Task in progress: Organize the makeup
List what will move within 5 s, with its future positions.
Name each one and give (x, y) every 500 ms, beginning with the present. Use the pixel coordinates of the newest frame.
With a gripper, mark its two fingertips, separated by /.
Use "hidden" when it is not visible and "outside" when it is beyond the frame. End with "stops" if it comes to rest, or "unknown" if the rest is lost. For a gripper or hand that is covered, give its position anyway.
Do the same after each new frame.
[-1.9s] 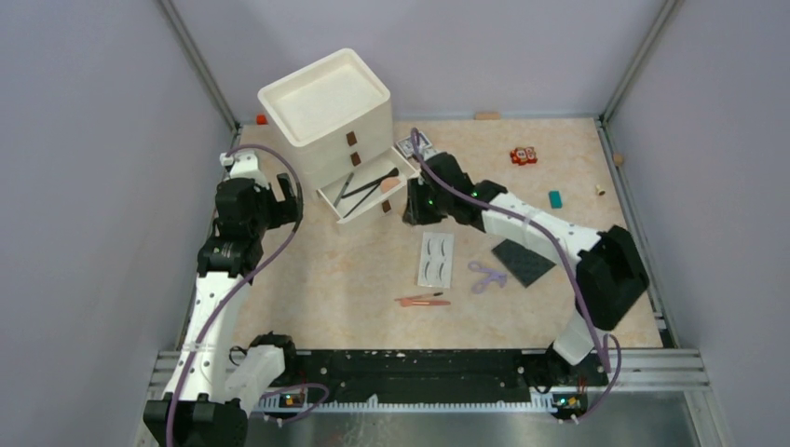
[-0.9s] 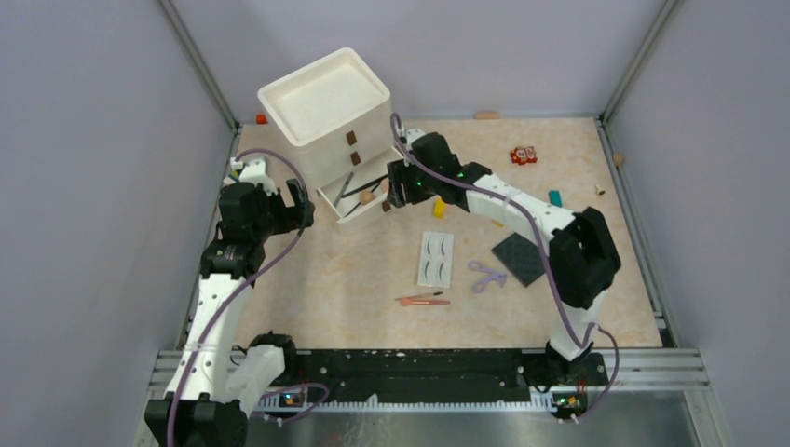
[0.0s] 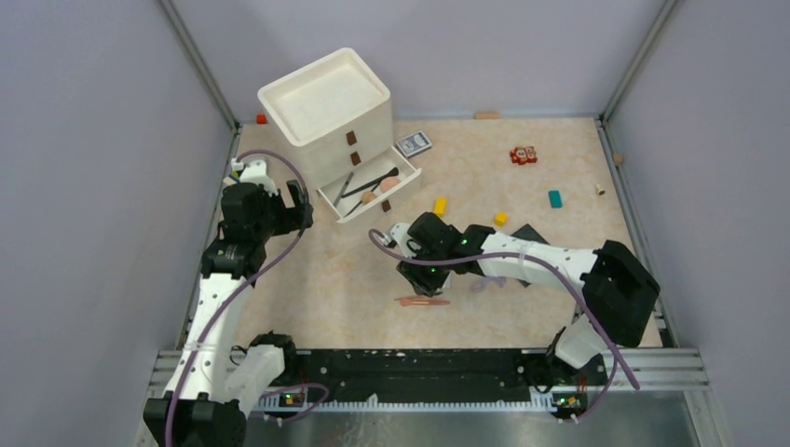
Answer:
peach makeup stick: (425, 303) (425, 303) (425, 304) (421, 312) (417, 320) (417, 320) (417, 320) (417, 320) (416, 311) (404, 238) (382, 175)
robot's right gripper: (417, 291)/(423, 280) (421, 307)/(428, 294) (423, 311)/(428, 301) (421, 315)/(423, 311) (407, 308)/(410, 300) (417, 328)/(422, 312) (419, 329)/(421, 320) (419, 324)/(421, 321) (420, 314)/(421, 311) (401, 245)/(403, 244) (376, 182)/(378, 183)

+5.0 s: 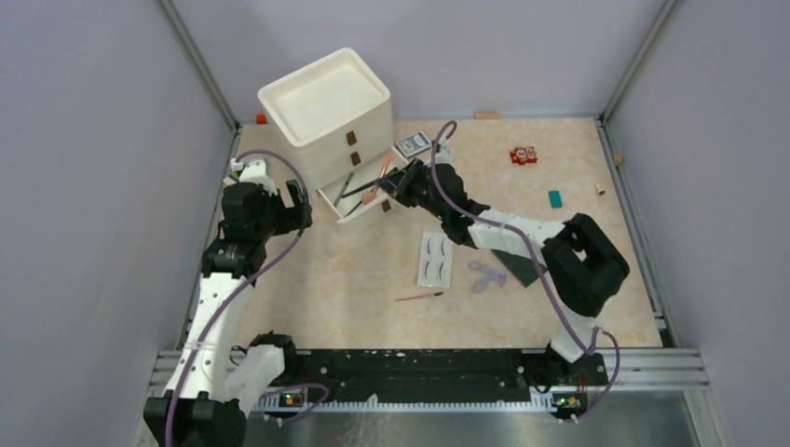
peach makeup stick: (383, 174) (371, 184) (359, 194) stops
robot's right gripper: (377, 182)/(378, 183) (370, 184)/(372, 187) (370, 178)/(375, 183) (380, 191)/(389, 187) (412, 291)/(416, 281) (416, 295)/(416, 282) (420, 297)/(418, 286) (424, 303)/(423, 295) (423, 302)/(422, 300) (416, 294)/(416, 293) (407, 223)/(407, 223)

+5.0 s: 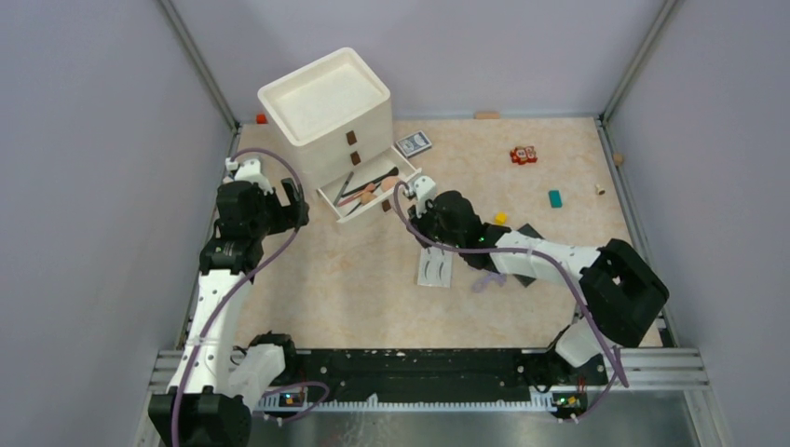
thin pink brush with black tip: hidden (397, 188) (376, 182) (369, 185) stops
purple eyelash curler: (488, 277) (488, 277) (488, 277) (488, 277) (488, 277) (488, 277) (488, 277) (488, 277) (488, 277) (482, 279) (458, 253)
robot's right gripper: (408, 226)/(409, 226) (394, 192)/(394, 192) (374, 170)/(376, 172) (378, 169)/(384, 173) (420, 165)/(429, 166) (467, 223)/(481, 221) (483, 269)/(496, 259) (477, 268)/(489, 259) (481, 271)/(490, 264) (482, 271)/(485, 268) (457, 239)/(459, 238)

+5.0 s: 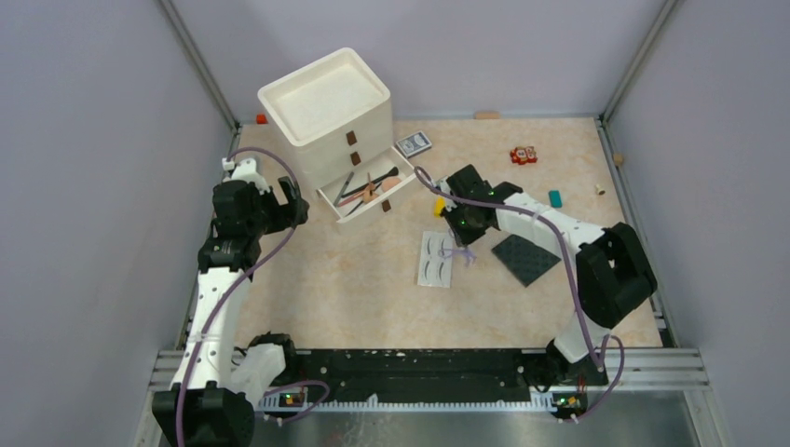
purple eyelash curler: (458, 253) (453, 249) (448, 246) (443, 242) (438, 238) (433, 235) (429, 231) (424, 227) (419, 224) (414, 220) (409, 216)
dark square plate: (526, 256) (524, 255) (523, 255) (521, 254) (520, 254) (518, 253) (516, 253) (515, 252) stops
robot's right gripper: (460, 243)/(462, 241) (409, 182)/(411, 182) (391, 161)/(396, 164) (398, 152)/(406, 154) (440, 175)/(469, 177) (485, 198)/(521, 203) (517, 212)/(549, 228) (512, 211)/(543, 227) (519, 210)/(550, 226) (533, 214)/(565, 233) (533, 223)/(562, 244)

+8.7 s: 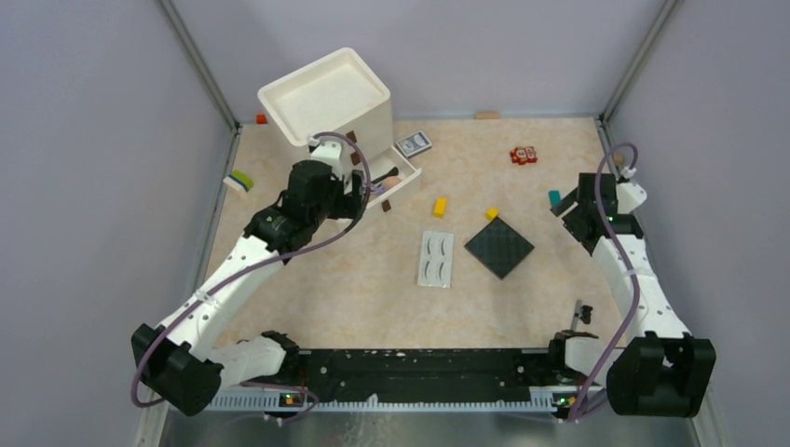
robot's left gripper: (322, 193)/(360, 198) (316, 190)/(354, 198) (313, 190)/(351, 198) (319, 192)/(356, 202) (362, 213)/(395, 225) (382, 225)/(415, 235) (403, 215)/(436, 228) (421, 219)/(452, 235) (423, 221)/(454, 238) stops
robot's right gripper: (564, 213)/(588, 238) (555, 203)/(582, 223) (517, 207)/(543, 220) (455, 220)/(479, 223) (440, 242)/(464, 244) (450, 244)/(474, 248) (549, 243)/(571, 265) (575, 282)/(589, 314) (574, 295)/(585, 324) (573, 293)/(585, 320) (570, 283)/(583, 308)

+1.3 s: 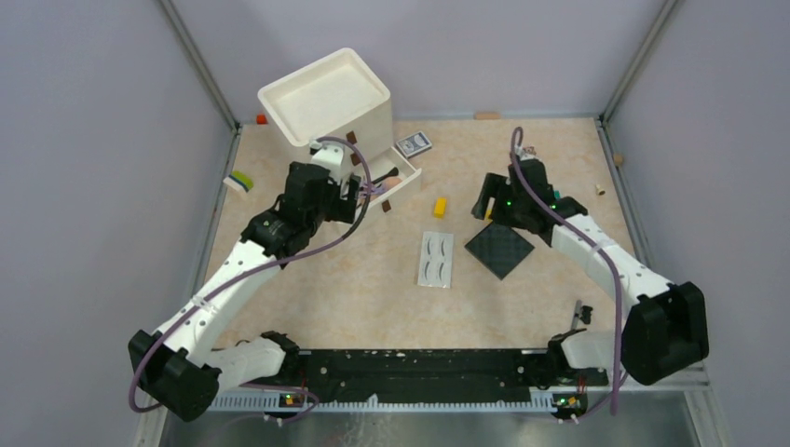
grey makeup pencil: (574, 321) (574, 321) (574, 321) (574, 321) (574, 321) (574, 321) (574, 321) (574, 321) (570, 320) (562, 318) (551, 316)
robot's left gripper: (313, 191)/(351, 199) (343, 201)/(377, 212) (374, 220)/(407, 229) (393, 217)/(426, 227) (417, 220)/(449, 235) (423, 221)/(454, 238) (424, 222)/(455, 239) (425, 226)/(455, 243) (427, 225)/(457, 242) (426, 228)/(455, 246) (409, 231)/(440, 248)
robot's right gripper: (474, 210)/(500, 216) (440, 236)/(463, 238) (447, 245)/(471, 248) (500, 232)/(526, 246) (568, 269)/(587, 300) (577, 297)/(587, 326) (574, 291)/(584, 320) (572, 288)/(584, 313) (568, 276)/(582, 302) (566, 282)/(577, 308) (566, 288)/(577, 309)

